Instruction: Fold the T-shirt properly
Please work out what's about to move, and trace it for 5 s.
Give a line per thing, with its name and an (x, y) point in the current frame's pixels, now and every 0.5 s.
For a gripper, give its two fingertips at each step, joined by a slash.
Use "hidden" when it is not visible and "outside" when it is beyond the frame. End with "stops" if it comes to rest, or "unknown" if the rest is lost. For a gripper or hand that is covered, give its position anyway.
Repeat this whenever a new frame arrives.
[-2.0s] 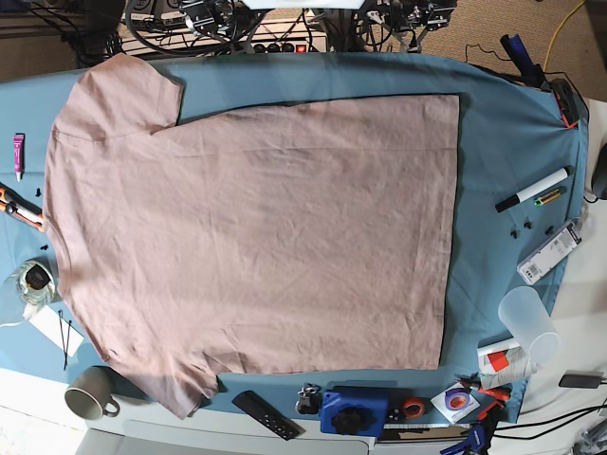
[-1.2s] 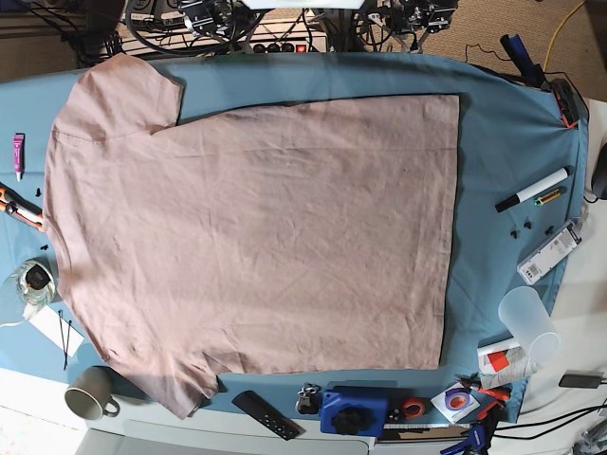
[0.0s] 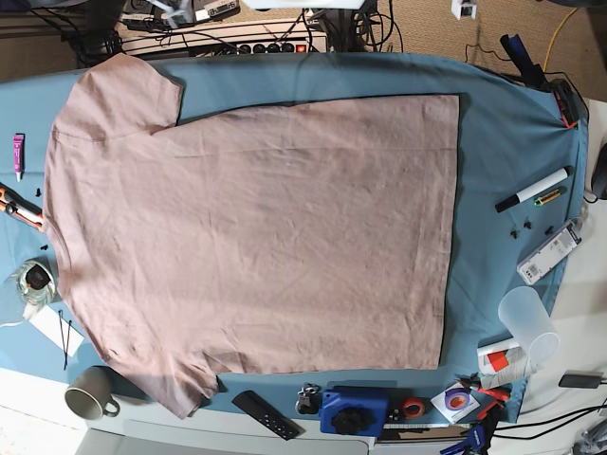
robot's left gripper: outside (453, 17)/(452, 17) (461, 81)/(460, 81) (463, 94)/(444, 91) (466, 94)/(441, 90) (466, 94)/(441, 90) (466, 95)/(441, 91) (467, 100)/(442, 96) (466, 127)/(443, 127) (479, 123)/(458, 125) (454, 122)/(437, 125)
robot's right gripper: outside outside (119, 69)/(119, 69) (117, 78)/(91, 86) (89, 100)/(66, 103) (62, 97)/(52, 92) (86, 95)/(76, 89) (107, 100)/(99, 94) stops

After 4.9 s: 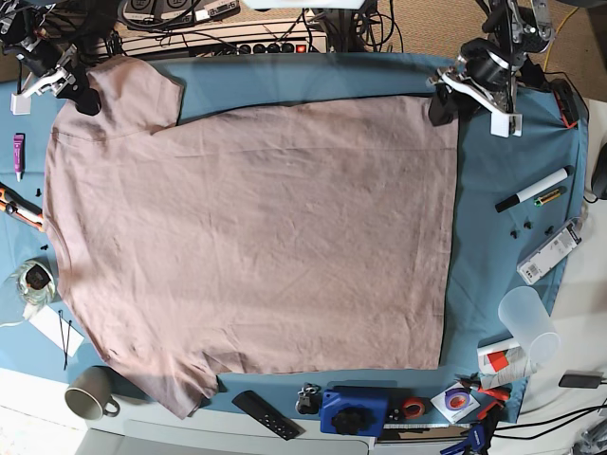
pink T-shirt: (245, 234) (245, 234) (243, 225) (254, 197) (255, 185) (255, 198) (254, 211) (253, 223) (252, 235) (250, 241) (249, 243)
robot's left gripper: (456, 121)/(438, 123) (443, 121)/(442, 121) (447, 114)/(445, 114) (479, 80)/(477, 80) (480, 78)/(479, 78) (494, 115)/(493, 115) (491, 140)/(490, 140) (485, 171)/(484, 171) (481, 194)/(480, 194) (462, 229)/(461, 228) (461, 246)/(460, 246)
robot's right gripper: (109, 99)/(101, 93) (109, 91)/(109, 91) (94, 80)/(94, 80) (90, 52)/(90, 52) (74, 49)/(73, 49) (65, 80)/(64, 80) (87, 123)/(87, 123) (59, 162)/(59, 162) (70, 176)/(70, 175) (75, 195)/(74, 195) (68, 215)/(68, 215)

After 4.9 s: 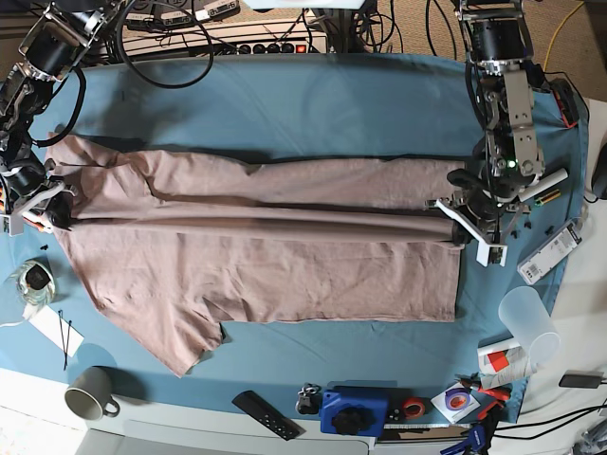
robot's left gripper: (462, 244)/(461, 244) (461, 244)/(460, 244) (462, 244)/(461, 244) (473, 244)/(455, 244) (473, 248)/(453, 247) (480, 194)/(450, 195) (469, 186)/(441, 188) (453, 192)/(427, 194) (447, 186)/(422, 189) stops
robot's right gripper: (70, 214)/(69, 214) (78, 214)/(78, 213) (95, 236)/(94, 236) (101, 239)/(93, 239) (65, 250)/(58, 248) (64, 237)/(57, 235) (65, 234)/(58, 232) (41, 226)/(35, 223) (47, 201)/(34, 194) (58, 167)/(46, 158) (78, 167)/(68, 160)

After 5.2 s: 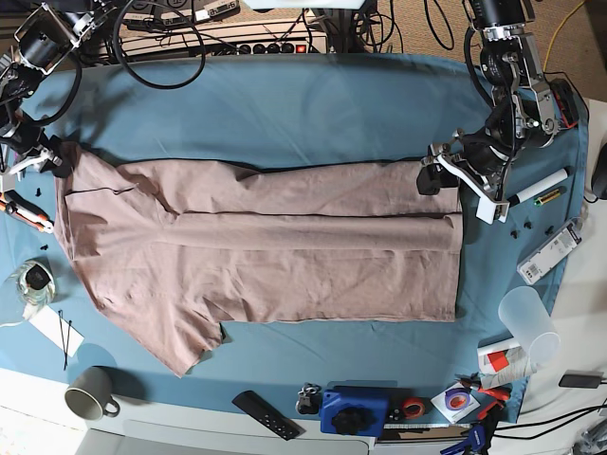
pink T-shirt: (250, 246) (250, 246) (255, 239) (272, 220) (273, 194) (274, 181) stops
white marker with black cap: (534, 190) (534, 190) (534, 190) (535, 188) (540, 177) (542, 173) stops
robot's left gripper: (447, 186)/(422, 189) (437, 185)/(435, 185) (446, 178)/(444, 178) (478, 158)/(476, 158) (498, 129)/(496, 129) (505, 125)/(494, 125) (515, 164)/(498, 161) (521, 185)/(506, 183) (474, 188)/(459, 184) stops
robot's right gripper: (77, 165)/(69, 160) (72, 163)/(71, 162) (63, 170)/(61, 169) (65, 165)/(64, 164) (75, 117)/(74, 116) (65, 114)/(62, 111) (34, 151)/(31, 149) (57, 212)/(53, 210) (76, 272)/(68, 271) (102, 255)/(95, 254) (141, 245)/(134, 244)

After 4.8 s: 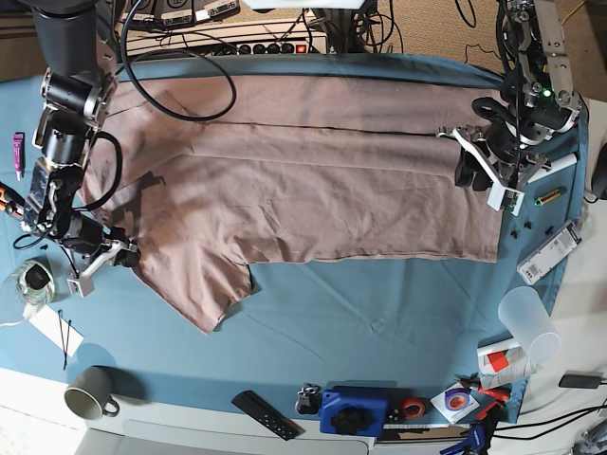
pink T-shirt: (274, 179) (273, 179) (275, 174) (277, 170) stops
robot's left gripper: (471, 190)/(456, 186) (471, 190)/(456, 186) (471, 190)/(456, 186) (471, 190)/(456, 186) (471, 190)/(456, 186) (475, 203)/(460, 199) (482, 213)/(463, 208) (482, 213)/(463, 208) (486, 234)/(466, 230) (489, 258)/(472, 257) (475, 253)/(474, 253)
robot's right gripper: (139, 250)/(132, 249) (131, 234)/(130, 233) (122, 223)/(121, 223) (110, 185)/(109, 186) (106, 168)/(98, 171) (76, 216)/(65, 219) (102, 235)/(93, 233) (150, 231)/(141, 229) (155, 236)/(146, 235) (155, 235)/(147, 234) (153, 232)/(153, 232)

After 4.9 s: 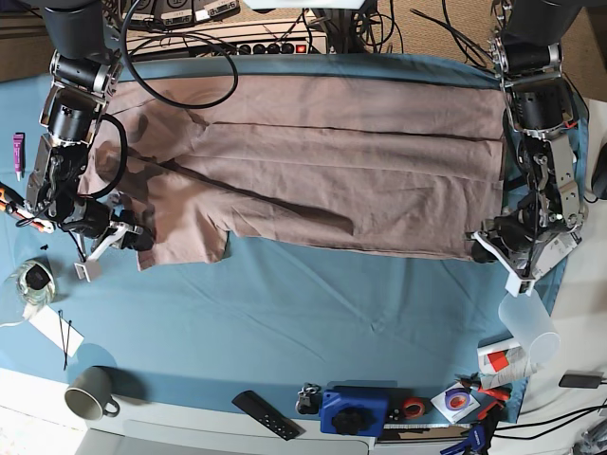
pink T-shirt: (279, 166) (278, 167) (278, 167) (278, 167) (278, 167) (278, 167) (278, 167) (280, 163) (281, 151) (279, 137) (282, 131)
robot's left gripper: (479, 255)/(471, 255) (469, 248)/(468, 248) (458, 245)/(456, 245) (485, 260)/(474, 259) (501, 250)/(480, 250) (482, 247)/(469, 248) (468, 237)/(467, 237) (486, 247)/(486, 247) (499, 216)/(498, 216) (495, 182)/(494, 182) (494, 173)/(493, 173)
robot's right gripper: (156, 234)/(149, 233) (148, 245)/(147, 245) (148, 260)/(147, 260) (137, 257)/(136, 258) (137, 256)/(136, 257) (137, 256)/(136, 256) (138, 258)/(137, 258) (126, 243)/(125, 243) (124, 204)/(123, 204) (91, 182)/(90, 182) (98, 148)/(98, 148)

